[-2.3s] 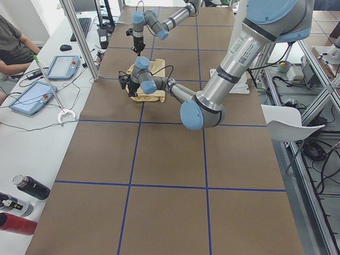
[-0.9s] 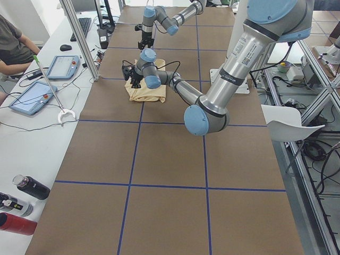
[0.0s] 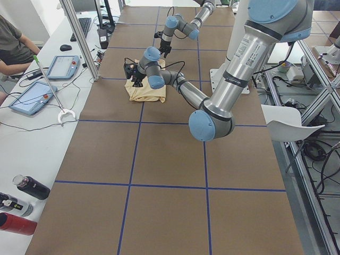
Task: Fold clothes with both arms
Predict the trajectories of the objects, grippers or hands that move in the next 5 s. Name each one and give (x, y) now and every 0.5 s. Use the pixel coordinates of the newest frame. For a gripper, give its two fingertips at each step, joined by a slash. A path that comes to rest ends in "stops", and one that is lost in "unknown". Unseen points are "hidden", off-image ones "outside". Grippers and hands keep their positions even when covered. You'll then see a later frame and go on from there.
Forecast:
pale yellow garment: (147, 81) (147, 81) (147, 81) (147, 81) (147, 81) (147, 81) (147, 81) (154, 79) (161, 77) (167, 75) (167, 74)
robot's left gripper: (134, 86)/(133, 82) (133, 86)/(132, 81) (133, 85)/(132, 81) (132, 86)/(131, 81) (131, 86)/(130, 82) (131, 88)/(130, 83) (132, 87)/(131, 82) (133, 85)/(132, 81) (139, 80)/(138, 76) (152, 85)/(150, 80) (167, 94)/(165, 88)
robot's right gripper: (158, 60)/(165, 58) (164, 62)/(170, 59) (164, 63)/(169, 61) (163, 62)/(167, 61) (162, 62)/(166, 61) (163, 62)/(163, 62) (165, 59)/(165, 59) (186, 62)/(186, 62) (203, 64)/(204, 63) (195, 58)/(202, 54) (173, 48)/(181, 46)

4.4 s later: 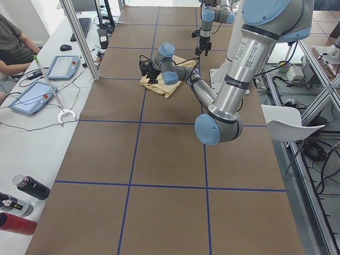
pale yellow garment: (167, 75) (167, 75) (166, 74) (166, 74) (166, 74) (162, 77) (156, 81) (153, 84) (151, 84) stops
robot's left gripper: (149, 84)/(148, 79) (165, 93)/(164, 87) (169, 97)/(168, 92) (170, 96)/(168, 91) (171, 95)/(170, 92) (169, 93)/(169, 93) (151, 96)/(150, 96) (129, 97)/(129, 97) (123, 96)/(123, 93) (128, 94)/(129, 90) (131, 94)/(131, 89)
robot's right gripper: (198, 59)/(205, 56) (174, 48)/(183, 46) (169, 47)/(177, 45) (169, 48)/(177, 46) (169, 48)/(177, 46) (169, 48)/(177, 46) (168, 47)/(176, 45) (165, 45)/(174, 44) (161, 48)/(170, 47) (161, 59)/(170, 57) (169, 69)/(176, 66)

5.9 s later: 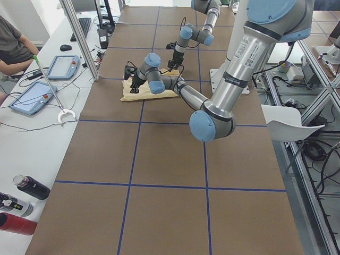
pale yellow garment: (150, 86) (150, 85) (150, 85) (150, 85) (151, 84) (153, 84) (159, 81) (161, 80) stops
robot's left gripper: (131, 93)/(131, 88) (131, 92)/(131, 87) (131, 92)/(132, 87) (131, 91)/(132, 86) (132, 90)/(132, 85) (140, 86)/(140, 81) (164, 84)/(161, 78) (184, 91)/(180, 86) (190, 91)/(186, 86) (192, 91)/(189, 87) (190, 88)/(190, 88)
robot's right gripper: (170, 72)/(176, 70) (170, 72)/(176, 70) (170, 73)/(176, 71) (170, 74)/(174, 72) (172, 72)/(173, 72) (175, 67)/(175, 67) (182, 64)/(183, 64) stops

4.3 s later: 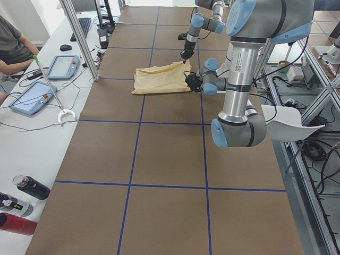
pale yellow garment: (163, 79) (163, 79) (163, 78) (165, 77) (168, 76) (169, 75) (166, 75) stops
robot's left gripper: (191, 91)/(188, 86) (191, 90)/(190, 88) (190, 85)/(190, 85) (196, 76)/(196, 76) (197, 70)/(197, 69) (178, 67)/(178, 67) (164, 73)/(164, 72) (155, 79)/(155, 79) (143, 87)/(140, 81) (141, 86)/(138, 79) (141, 83)/(139, 78)
robot's right gripper: (184, 63)/(184, 63) (184, 63)/(184, 63) (184, 63)/(184, 63) (190, 56)/(190, 56) (192, 49)/(192, 49) (176, 49)/(176, 49) (167, 55)/(167, 54) (160, 60)/(160, 60) (144, 61)/(149, 60) (141, 59)/(151, 58) (152, 65)/(158, 64)

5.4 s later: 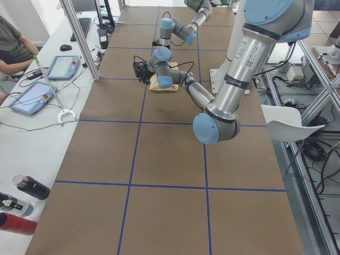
robot's left gripper: (140, 81)/(140, 80) (140, 82)/(139, 80) (140, 84)/(139, 82) (142, 91)/(141, 88) (139, 106)/(141, 103) (135, 133)/(139, 126) (131, 161)/(141, 146) (137, 168)/(146, 152) (138, 165)/(147, 149) (139, 157)/(149, 141) (141, 156)/(150, 141)
robot's right gripper: (163, 69)/(163, 69) (154, 71)/(154, 71) (142, 63)/(142, 63) (142, 47)/(142, 47) (149, 27)/(149, 27) (156, 15)/(157, 13) (162, 10)/(161, 6) (163, 9)/(163, 5) stops

